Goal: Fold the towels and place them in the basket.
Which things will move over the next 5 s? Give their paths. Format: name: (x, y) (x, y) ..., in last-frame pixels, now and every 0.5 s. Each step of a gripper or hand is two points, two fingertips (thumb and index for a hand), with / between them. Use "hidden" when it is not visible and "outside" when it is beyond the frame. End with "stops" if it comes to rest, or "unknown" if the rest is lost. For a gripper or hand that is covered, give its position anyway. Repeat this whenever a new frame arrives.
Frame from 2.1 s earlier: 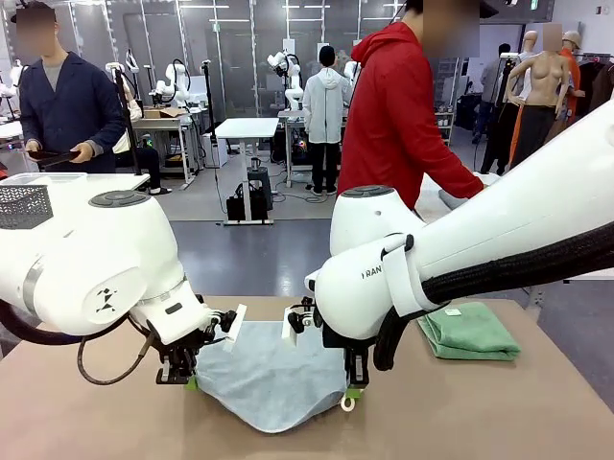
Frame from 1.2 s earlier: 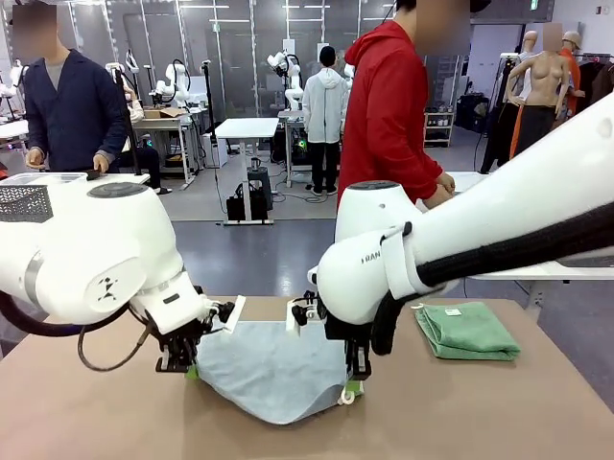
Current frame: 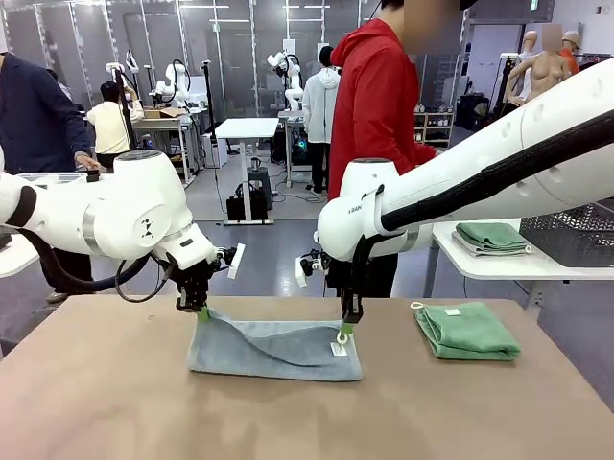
hand on the left: outside outside outside outside outside outside outside (524, 220)/(518, 231) (499, 230)/(499, 242) (466, 241)/(474, 257) outside
robot's left gripper: (204, 315)/(205, 313) (200, 315)/(201, 313) (202, 318)/(203, 316) (200, 321)/(201, 315) (198, 324)/(202, 306) (193, 313)/(199, 288) (175, 290)/(183, 264) (170, 298)/(180, 272) (170, 274)/(181, 248) (122, 251)/(141, 229) (118, 254)/(137, 233)
robot's right gripper: (347, 328)/(347, 331) (355, 324)/(355, 326) (351, 325)/(352, 327) (347, 321)/(347, 326) (344, 304)/(346, 326) (347, 292)/(347, 320) (362, 266)/(346, 286) (399, 280)/(361, 280) (390, 309)/(345, 298) (397, 309)/(353, 299) (397, 309)/(353, 299)

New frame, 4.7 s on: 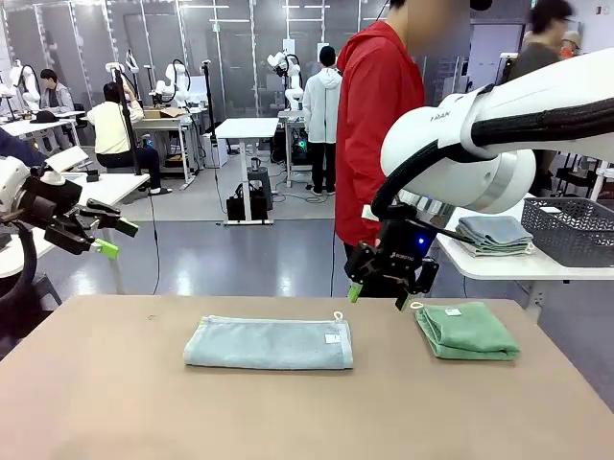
light blue towel: (270, 343) (270, 343) (270, 343) (270, 343) (270, 343) (270, 343) (270, 343) (270, 343) (273, 343) (276, 343) (286, 343)
hand on the left: outside (482, 236)/(487, 248) (505, 240)/(508, 254) (495, 247)/(490, 257) outside outside (496, 144)/(500, 154) (491, 153)/(494, 167) outside outside outside
robot's right gripper: (397, 309)/(353, 299) (396, 308)/(352, 299) (381, 325)/(338, 320) (374, 339)/(333, 334) (370, 337)/(330, 332) (366, 341)/(331, 336) (360, 342)/(334, 338) (355, 345)/(336, 342) (347, 344)/(341, 343) (345, 343)/(343, 343) (362, 341)/(359, 341)

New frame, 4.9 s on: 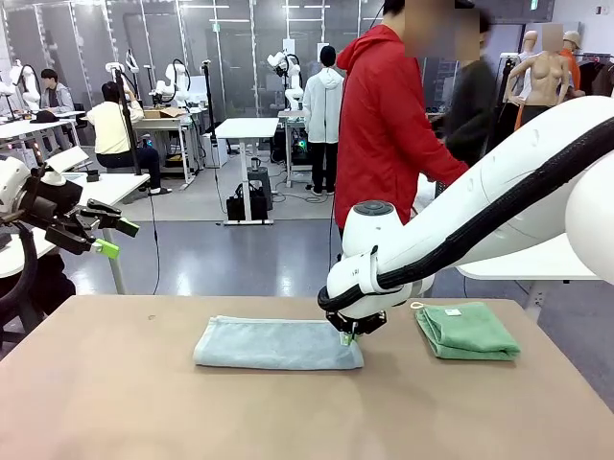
light blue towel: (279, 343) (314, 342) (335, 342) (324, 342) (309, 341) (301, 340) (296, 340) stops
hand on the left: outside outside outside outside outside outside outside outside (251, 256)/(244, 263) (269, 259)/(266, 266) (277, 260)/(274, 267)
hand on the right: outside outside (450, 171)/(460, 169) outside outside outside outside outside (376, 260)/(379, 266) (375, 270)/(377, 278) (383, 269)/(385, 276)
robot's right gripper: (356, 342)/(353, 342) (392, 335)/(390, 335) (408, 327)/(405, 327) (369, 311)/(366, 311) (315, 313)/(313, 313) (284, 319)/(282, 318) (275, 317)/(272, 316) (277, 320)/(265, 316) (283, 315)/(255, 303) (325, 316)/(290, 305) (356, 309)/(320, 298)

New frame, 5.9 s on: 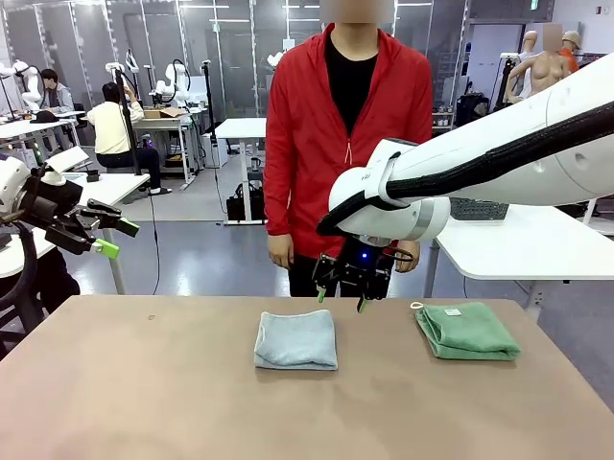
robot's right gripper: (358, 310)/(321, 299) (358, 310)/(321, 299) (358, 312)/(322, 301) (353, 327)/(319, 315) (344, 341)/(311, 327) (344, 345)/(311, 331) (337, 346)/(312, 335) (331, 343)/(311, 334) (322, 340)/(318, 337) stops

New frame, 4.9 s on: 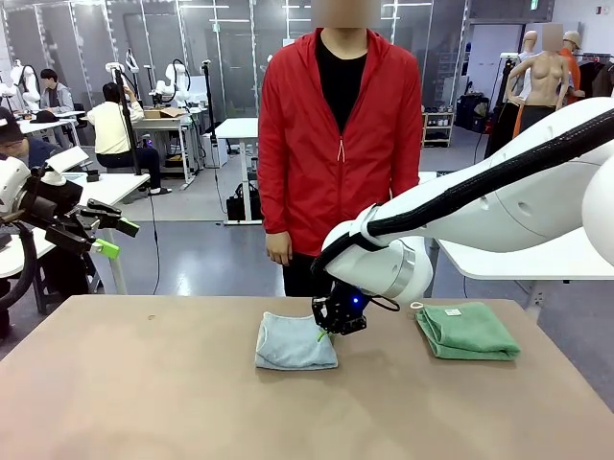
light blue towel: (296, 341) (307, 333) (341, 314) (399, 294) (428, 293) (433, 288) (436, 286) (442, 289) (453, 297) (462, 307) (470, 313)
robot's right gripper: (322, 340)/(320, 339) (323, 338)/(321, 337) (359, 290)/(357, 289) (407, 266)/(405, 266) (431, 264)/(429, 264) (440, 255)/(438, 255) (440, 256)/(438, 255) (449, 262)/(447, 261) (474, 275)/(472, 274) (487, 292)/(485, 291) (499, 304)/(498, 303)

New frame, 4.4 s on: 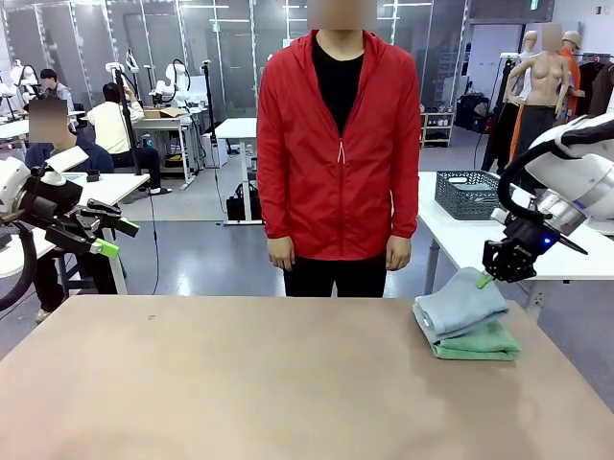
light blue towel: (460, 306) (469, 312) (473, 316) (473, 318) (473, 319) (473, 319) (473, 319) (473, 319) (473, 319) (475, 293) (481, 227)
green towel: (467, 332) (467, 332) (467, 332) (467, 332) (467, 332) (467, 332) (467, 332) (467, 332) (467, 332) (470, 305) (479, 239)
hand on the left: (294, 264)/(290, 271) (294, 264)/(290, 271) (295, 264)/(291, 272) (297, 264)/(293, 272) (301, 262)/(297, 270) (318, 262)/(313, 269) (324, 262)/(319, 270) (317, 273)/(313, 281) (298, 287)/(294, 295) (301, 296)/(295, 304) (338, 298)/(331, 306)
hand on the right: (388, 264)/(390, 270) (388, 263)/(390, 270) (389, 263)/(392, 270) (391, 264)/(395, 271) (396, 265)/(400, 272) (403, 265)/(406, 272) (404, 267)/(408, 274) (409, 271)/(412, 279) (458, 284)/(470, 294) (486, 270)/(505, 278) (464, 211)/(488, 213)
robot's right gripper: (483, 289)/(481, 288) (499, 302)/(497, 301) (499, 312)/(495, 308) (524, 321)/(502, 307) (537, 293)/(506, 284) (541, 184)/(499, 176) (539, 182)/(495, 176) (541, 176)/(498, 170) stops

